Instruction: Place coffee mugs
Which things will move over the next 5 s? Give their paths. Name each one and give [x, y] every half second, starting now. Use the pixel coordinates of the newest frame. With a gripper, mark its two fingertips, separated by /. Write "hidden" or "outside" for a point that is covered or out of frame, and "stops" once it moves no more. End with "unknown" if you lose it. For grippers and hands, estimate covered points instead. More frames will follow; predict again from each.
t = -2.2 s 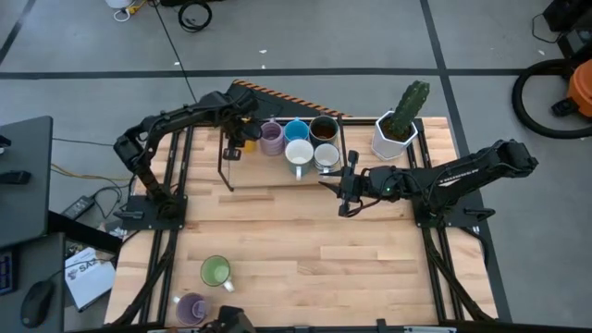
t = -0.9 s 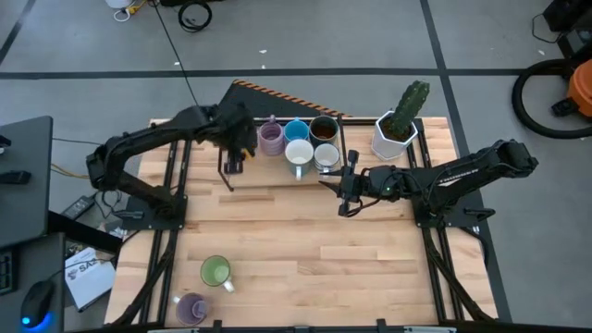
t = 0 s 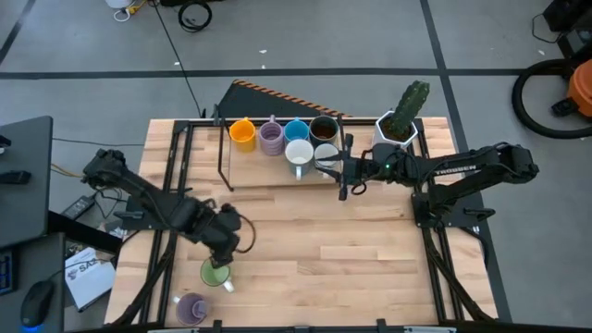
green mug with white handle: [216, 272] [216, 272] [216, 272] [216, 272] [221, 269] [231, 254] [248, 224] [264, 192] [267, 171] [268, 165] [268, 160]
robot's left gripper: [225, 234]/[227, 243] [207, 255]/[210, 261] [204, 252]/[211, 261] [204, 262]/[210, 269] [215, 262]/[215, 263] [227, 247]/[227, 248] [244, 211]/[244, 212] [262, 172]/[262, 173] [264, 153]/[264, 154] [266, 150]/[267, 151] [268, 149]/[268, 149]
robot's right gripper: [315, 167]/[316, 161] [315, 170]/[315, 163] [315, 170]/[315, 163] [315, 169]/[315, 163] [315, 169]/[315, 163] [315, 177]/[314, 171] [316, 191]/[316, 184] stops

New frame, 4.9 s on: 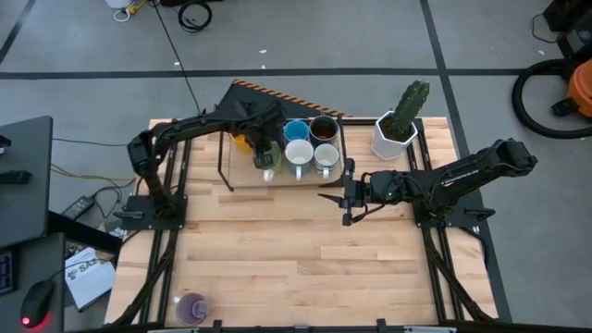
robot's left gripper: [267, 149]/[267, 149] [269, 149]/[269, 150] [269, 146]/[270, 151] [272, 141]/[273, 147] [263, 201]/[262, 206] [240, 250]/[239, 257] [223, 270]/[222, 278] [212, 303]/[206, 309] [207, 306]/[199, 310] [211, 307]/[204, 310] [211, 300]/[211, 301]
robot's right gripper: [318, 194]/[318, 187] [318, 194]/[319, 188] [318, 194]/[319, 188] [318, 194]/[319, 188] [318, 193]/[318, 187] [316, 184]/[317, 177] [314, 178]/[314, 171] [317, 198]/[316, 191] [313, 211]/[312, 204] stops

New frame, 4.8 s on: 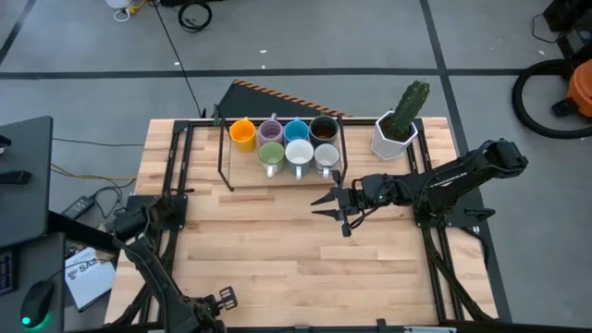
purple mug with white handle: [191, 309] hidden hidden [246, 244] [254, 219] [248, 192] [244, 169] [242, 164] [244, 162] [245, 159] [245, 157]
robot's left gripper: [208, 306]/[208, 306] [220, 292]/[219, 292] [232, 266]/[232, 266] [237, 232]/[237, 232] [246, 208]/[246, 209] [242, 179]/[242, 179] [239, 156]/[240, 157] [237, 153]/[238, 153] [239, 151]/[240, 152] [239, 148]/[240, 151] [238, 145]/[239, 148]
robot's right gripper: [312, 212]/[311, 206] [312, 212]/[311, 206] [312, 212]/[311, 206] [312, 214]/[311, 208] [313, 217]/[312, 210] [310, 199]/[310, 193] [309, 193]/[309, 188] stops

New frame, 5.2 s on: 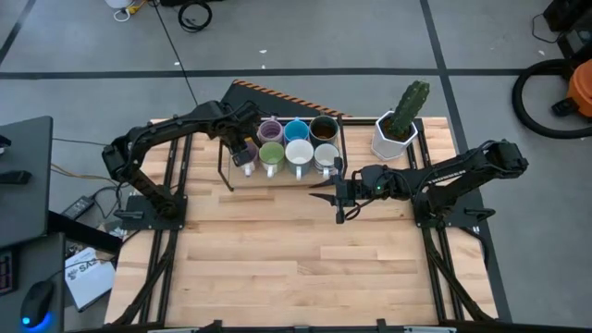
robot's left gripper: [239, 143]/[240, 147] [241, 141]/[242, 145] [256, 146]/[257, 149] [255, 173]/[255, 175] [243, 185]/[243, 188] [233, 182]/[233, 184] [225, 179]/[225, 181] stops
robot's right gripper: [309, 194]/[309, 188] [309, 194]/[309, 188] [315, 185]/[316, 180] [323, 178]/[323, 176] [331, 171]/[331, 171] [349, 165]/[349, 165] [364, 164]/[364, 164] stops

